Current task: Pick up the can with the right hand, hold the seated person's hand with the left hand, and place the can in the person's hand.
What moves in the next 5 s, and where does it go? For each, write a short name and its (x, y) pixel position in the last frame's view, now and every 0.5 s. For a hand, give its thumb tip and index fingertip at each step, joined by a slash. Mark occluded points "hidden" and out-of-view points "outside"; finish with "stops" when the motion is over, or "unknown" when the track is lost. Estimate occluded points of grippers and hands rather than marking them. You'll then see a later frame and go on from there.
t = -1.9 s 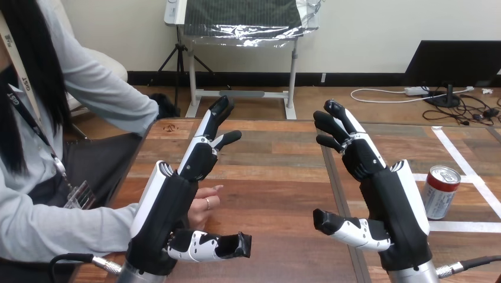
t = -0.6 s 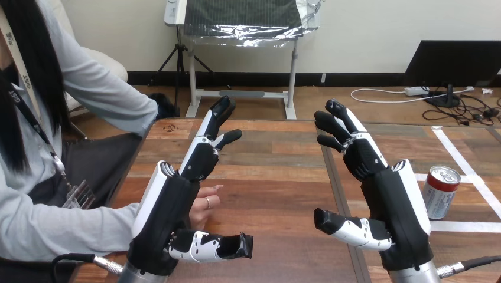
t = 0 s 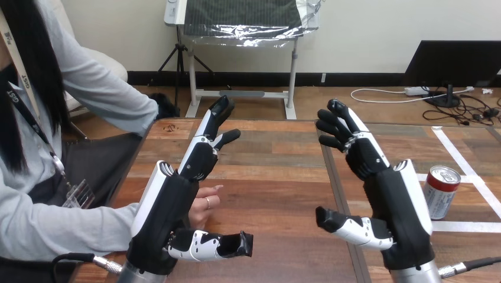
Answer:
left robot hand: (251, 245)/(229, 98) (254, 246)/(231, 99) (255, 246)/(232, 99) (254, 246)/(231, 99) (252, 245)/(229, 98) (250, 245)/(227, 98) (248, 244)/(226, 97) (246, 244)/(225, 95) (244, 244)/(223, 94) (244, 244)/(221, 92) (243, 245)/(220, 92)
right robot hand: (319, 215)/(330, 102) (352, 188)/(377, 83) (396, 158)/(438, 57) (423, 141)/(470, 53) (439, 131)/(484, 63) (456, 122)/(497, 73) (454, 128)/(496, 90) (452, 134)/(495, 108) (451, 141)/(494, 126) (447, 152)/(487, 147) (434, 163)/(476, 161)

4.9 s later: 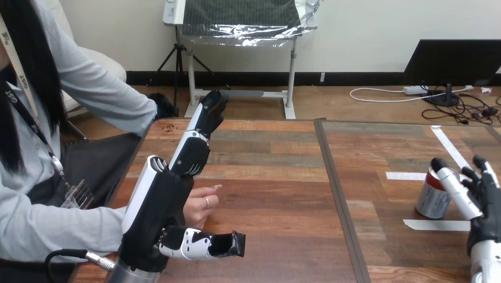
left robot hand: (243, 245)/(220, 92) (242, 247)/(219, 93) (242, 248)/(218, 91) (242, 248)/(218, 91) (238, 248)/(216, 93) (234, 248)/(213, 92) (232, 251)/(210, 91) (231, 254)/(210, 91) (231, 255)/(210, 90) stops
right robot hand: (435, 162)/(477, 159) (430, 168)/(472, 166) (428, 170)/(469, 170) (429, 168)/(469, 169) (428, 167)/(468, 169) (428, 167)/(467, 169) (427, 166)/(468, 168) (422, 168)/(466, 167) (414, 175)/(460, 167) (410, 183)/(453, 168) (412, 184)/(449, 172)

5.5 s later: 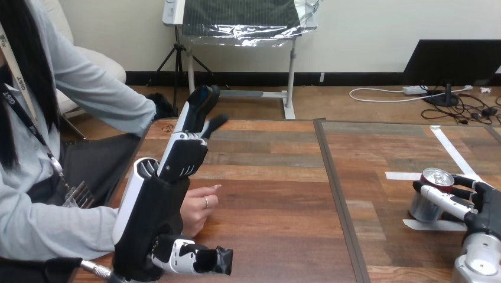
red and silver can: (431, 195) (430, 194) (426, 192) (418, 187) (413, 181) (407, 176) (399, 173) (391, 170) (387, 168) stops
left robot hand: (230, 261)/(211, 88) (232, 259)/(213, 86) (233, 255)/(215, 86) (239, 251)/(220, 89) (248, 250)/(225, 95) (247, 244)/(225, 101) (241, 238)/(225, 108) (236, 231)/(225, 115) (211, 233)/(212, 128) (198, 235)/(207, 138) (188, 236)/(203, 148)
right robot hand: (415, 184)/(445, 176) (415, 183)/(447, 176) (412, 181)/(445, 176) (405, 176)/(439, 172) (399, 172)/(433, 165) (393, 168)/(427, 158) (384, 167)/(418, 154) (375, 166)/(409, 149) (371, 164)/(403, 146) stops

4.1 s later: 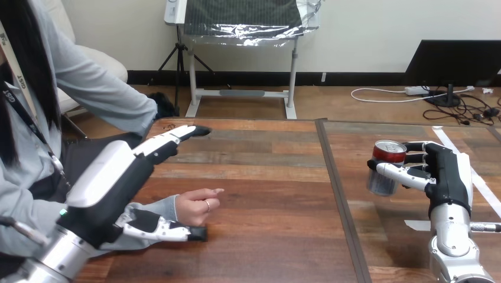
red and silver can: (386, 168) (385, 168) (384, 168) (383, 168) (383, 166) (382, 165) (382, 164) (381, 162) (381, 159) stops
left robot hand: (206, 234)/(210, 131) (196, 235)/(206, 140) (186, 236)/(203, 150) (178, 241)/(200, 163) (179, 252)/(201, 182) (176, 261)/(197, 196) (174, 262)/(192, 200) (172, 259)/(187, 200) (168, 255)/(183, 198) (165, 250)/(179, 196) (166, 250)/(175, 196)
right robot hand: (370, 163)/(402, 145) (369, 163)/(402, 145) (369, 163)/(401, 145) (368, 163)/(399, 145) (366, 161)/(398, 143) (366, 161)/(398, 142) (365, 161)/(397, 141) (365, 159)/(396, 139) (365, 156)/(396, 136) (365, 153)/(396, 132) (364, 153)/(395, 131)
person's hand: (224, 190)/(218, 200) (224, 191)/(217, 200) (223, 191)/(217, 201) (223, 192)/(217, 202) (223, 197)/(217, 206) (225, 202)/(218, 211) (228, 205)/(221, 214) (231, 209)/(224, 217) (235, 212)/(227, 219) (239, 216)/(230, 221) (241, 216)/(231, 221)

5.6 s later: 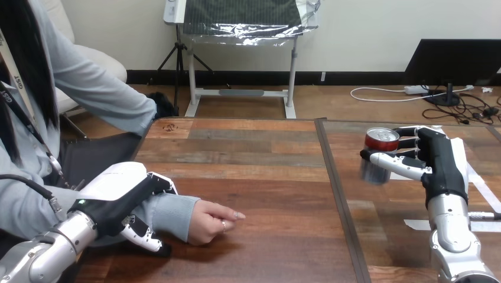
red and silver can: (378, 156) (370, 159) (359, 161) (343, 166) (332, 169) (324, 167) (310, 167) (297, 172) (289, 176) (285, 179) (281, 184)
left robot hand: (168, 252)/(176, 197) (173, 252)/(180, 201) (182, 255)/(189, 205) (188, 255)/(196, 206) (192, 255)/(200, 205) (195, 255)/(204, 205) (200, 254)/(209, 203) (205, 252)/(213, 201) (211, 249)/(218, 198) (216, 246)/(223, 194) (221, 243)/(228, 190)
right robot hand: (362, 154)/(394, 131) (355, 156)/(384, 133) (344, 161)/(372, 136) (329, 166)/(354, 141) (318, 168)/(342, 143) (311, 168)/(334, 141) (297, 170)/(319, 139) (284, 176)/(305, 142) (277, 182)/(296, 146) (273, 186)/(291, 149) (269, 191)/(286, 152)
person's hand: (245, 217)/(234, 223) (247, 218)/(236, 226) (251, 226)/(242, 234) (258, 226)/(250, 235) (261, 228)/(255, 237) (263, 227)/(262, 235) (266, 226)/(268, 234) (269, 217)/(279, 236) (268, 205)/(291, 234) (263, 195)/(300, 227) (260, 181)/(305, 214)

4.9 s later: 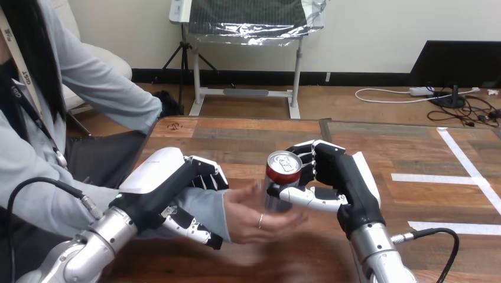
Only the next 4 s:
red and silver can: (282, 182) (278, 188) (273, 190) (273, 192) (275, 191) (275, 191) (275, 190) (278, 190) (280, 190)
left robot hand: (220, 244)/(227, 191) (224, 239)/(230, 185) (228, 237)/(234, 182) (231, 237)/(235, 182) (234, 237)/(238, 181) (235, 237)/(240, 181) (236, 236)/(241, 180) (237, 237)/(245, 177) (241, 241)/(255, 169)
right robot hand: (270, 190)/(287, 151) (265, 196)/(282, 155) (260, 200)/(277, 157) (259, 202)/(276, 158) (260, 201)/(277, 158) (260, 201)/(277, 157) (261, 200)/(277, 157) (258, 201)/(272, 154) (254, 203)/(270, 146)
person's hand: (260, 184)/(306, 216) (261, 171)/(301, 206) (261, 163)/(297, 200) (260, 167)/(294, 195) (262, 166)/(295, 194) (262, 166)/(295, 193) (262, 165)/(295, 192) (267, 164)/(297, 192) (273, 163)/(300, 193)

